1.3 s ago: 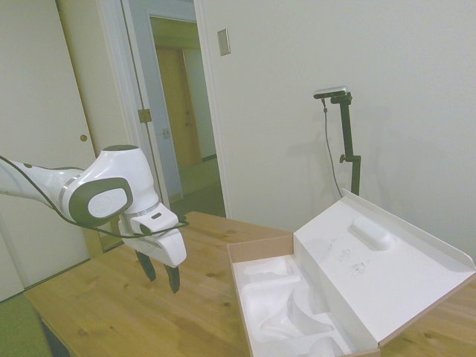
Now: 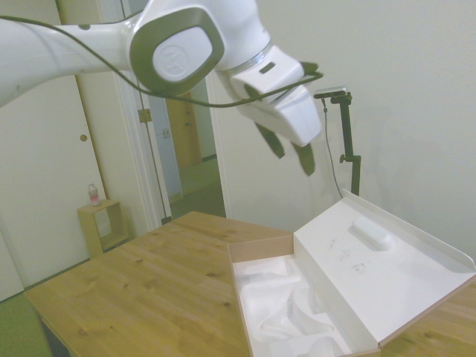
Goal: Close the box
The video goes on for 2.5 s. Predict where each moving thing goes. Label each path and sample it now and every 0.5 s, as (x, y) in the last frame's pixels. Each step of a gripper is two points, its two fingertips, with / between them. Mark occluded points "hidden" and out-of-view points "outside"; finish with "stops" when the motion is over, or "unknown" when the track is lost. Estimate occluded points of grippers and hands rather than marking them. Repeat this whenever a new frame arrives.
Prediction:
cardboard box with hinged lid: (341, 282) (341, 282) (341, 282) (328, 283) (316, 283) (306, 284)
robot gripper: (281, 158)/(309, 176) (364, 152)/(398, 169) (413, 177)/(453, 195) (367, 177)/(401, 195) (321, 178)/(348, 196) (285, 178)/(306, 196)

